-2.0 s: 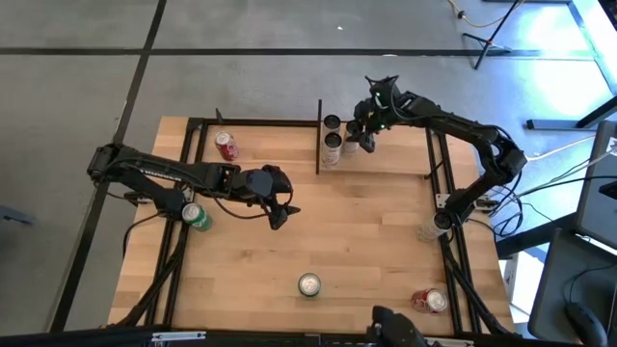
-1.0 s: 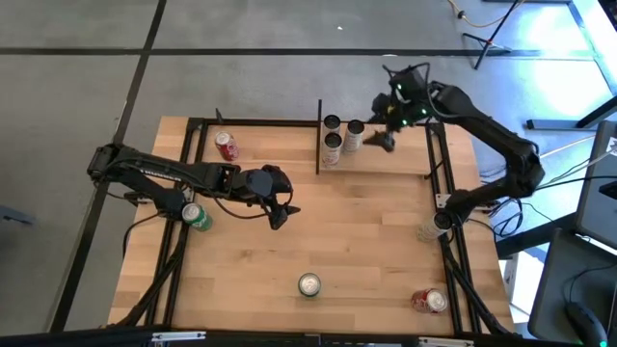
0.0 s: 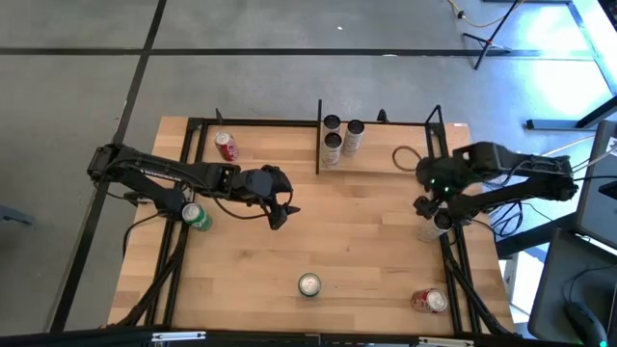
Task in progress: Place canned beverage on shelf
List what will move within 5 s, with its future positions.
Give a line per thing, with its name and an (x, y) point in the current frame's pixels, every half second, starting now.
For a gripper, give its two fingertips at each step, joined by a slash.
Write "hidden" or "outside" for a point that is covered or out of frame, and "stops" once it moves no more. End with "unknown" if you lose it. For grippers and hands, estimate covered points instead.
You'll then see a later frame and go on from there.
slim silver can with black lid: (434, 227) (434, 227) (433, 226) (406, 221) (360, 209) (336, 202) (332, 203) (330, 204) (331, 203) (331, 199) (342, 197)
robot's left gripper: (294, 191)/(299, 209) (294, 191)/(299, 209) (294, 191)/(299, 209) (294, 191)/(299, 209) (311, 184)/(316, 202) (320, 193)/(324, 209) (319, 190)/(322, 204) (316, 201)/(316, 205) (318, 202)/(318, 202) (319, 199)/(319, 200) (308, 193)/(308, 194)
robot's right gripper: (418, 213)/(434, 200) (428, 229)/(445, 214) (433, 232)/(448, 218) (421, 224)/(428, 213) (370, 213)/(373, 199) (348, 208)/(350, 192) (349, 208)/(351, 192) (346, 209)/(348, 193) (343, 208)/(344, 192) (330, 202)/(332, 185) (342, 199)/(344, 182)

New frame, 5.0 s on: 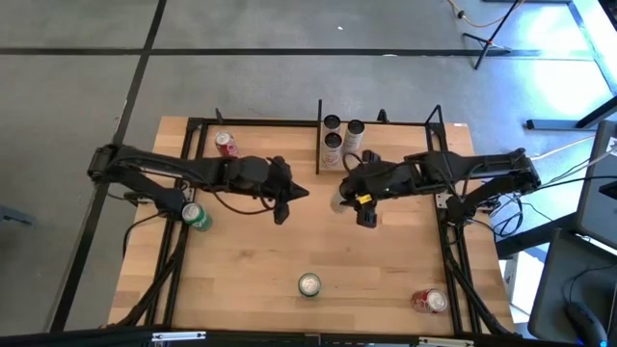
slim silver can with black lid: (342, 197) (352, 163) (354, 152) stops
robot's left gripper: (308, 193)/(308, 194) (300, 192)/(300, 192) (300, 194)/(300, 194) (300, 193)/(300, 193) (300, 192)/(300, 192) (300, 189)/(300, 189) (302, 186)/(303, 191) (305, 199)/(308, 215) (296, 236)/(295, 254) (266, 285)/(261, 306) (243, 302)/(236, 323)
robot's right gripper: (342, 199)/(344, 182) (350, 173)/(352, 158) (349, 156)/(352, 143) (349, 154)/(352, 142) (348, 155)/(352, 139) (355, 149)/(359, 131) (356, 192)/(356, 174) (364, 246)/(362, 225) (366, 274)/(361, 252) (326, 301)/(324, 278) (304, 294)/(306, 273)

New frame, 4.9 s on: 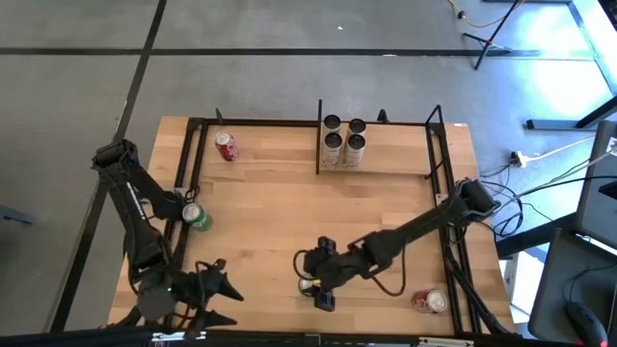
green soda can: (309, 285) (307, 286) (315, 282) (320, 280) hidden hidden hidden hidden hidden (377, 180) (380, 159)
robot's left gripper: (243, 302)/(237, 323) (245, 297)/(240, 319) (247, 295)/(242, 317) (249, 292)/(244, 314) (250, 290)/(246, 312) (253, 288)/(249, 309) (252, 288)/(248, 309) (253, 288)/(249, 309) (274, 259)/(276, 277) (299, 218)/(305, 230) (306, 202)/(312, 214)
robot's right gripper: (304, 292)/(306, 271) (303, 295)/(306, 275) (310, 291)/(312, 270) (313, 289)/(316, 267) (314, 289)/(319, 269) (316, 290)/(320, 271) (318, 291)/(325, 267) (321, 285)/(325, 267) (345, 253)/(346, 232) (377, 196)/(378, 177) (382, 156)/(387, 142)

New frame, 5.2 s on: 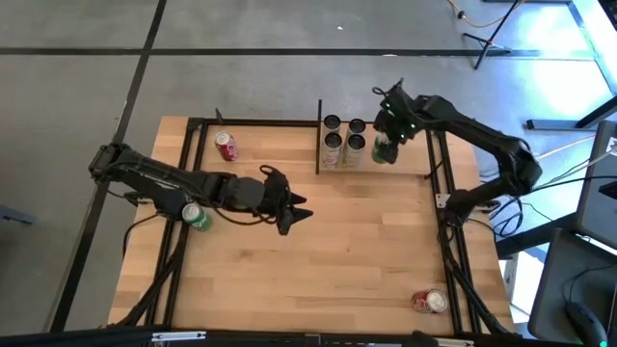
robot's left gripper: (307, 202)/(312, 213) (305, 211)/(310, 223) (305, 211)/(310, 223) (305, 210)/(310, 223) (305, 205)/(311, 219) (290, 196)/(296, 218) (236, 205)/(242, 228) (208, 195)/(212, 218) (198, 202)/(198, 226) (190, 202)/(190, 225) (196, 204)/(196, 226)
robot's right gripper: (378, 152)/(384, 140) (372, 142)/(377, 130) (370, 145)/(376, 133) (371, 146)/(379, 129) (381, 137)/(389, 119) (382, 169)/(384, 146) (374, 177)/(377, 155) (373, 176)/(376, 154) (372, 170)/(377, 148) (364, 170)/(371, 150) (359, 169)/(366, 149)

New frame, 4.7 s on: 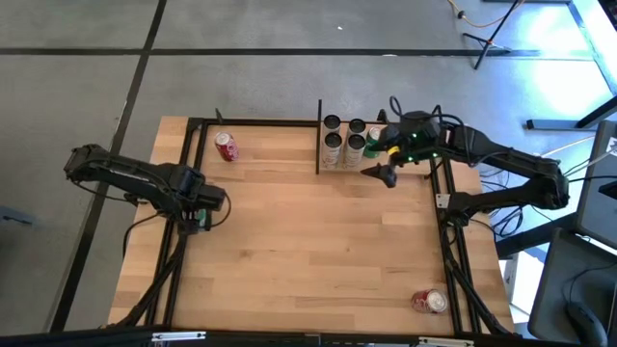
green soda can: (197, 217) (202, 219) (233, 222) (263, 225) (285, 225) (307, 226) (327, 226) (334, 226) hidden hidden hidden
robot's left gripper: (193, 203)/(192, 226) (198, 206)/(197, 225) (213, 205)/(213, 221) (256, 210)/(257, 227) (292, 217)/(294, 235) (310, 222)/(312, 239) (320, 214)/(324, 230) (333, 209)/(337, 225) (332, 221)/(331, 238) (334, 233)/(327, 249) (335, 234)/(325, 253)
robot's right gripper: (362, 171)/(368, 151) (359, 171)/(365, 150) (364, 185)/(365, 165) (371, 210)/(372, 184) (362, 220)/(362, 200) (345, 220)/(345, 220) (338, 227)/(338, 227) (337, 227)/(337, 227) (352, 225)/(352, 225) stops

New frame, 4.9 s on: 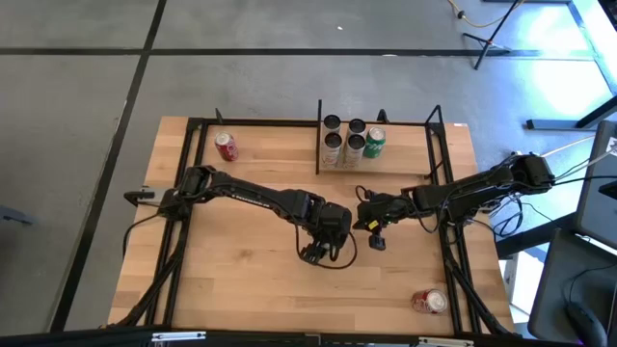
green soda can: hidden hidden (325, 241) (327, 238) (331, 232) (335, 227) (360, 201) (377, 173) (376, 162) (373, 156) (373, 155)
robot's left gripper: (335, 235)/(326, 253) (332, 222)/(324, 245) (299, 218)/(303, 244) (290, 242)/(298, 265) (291, 244)/(298, 266) (291, 241)/(299, 264) (294, 238)/(301, 260) stops
robot's right gripper: (353, 228)/(353, 228) (341, 230)/(341, 218) (325, 235)/(324, 211) (323, 244)/(321, 222) (321, 249)/(320, 227) (322, 242)/(321, 225) (357, 208)/(360, 191) (375, 177)/(380, 163) (370, 162)/(377, 151) (367, 158)/(376, 145) (372, 154)/(382, 138)

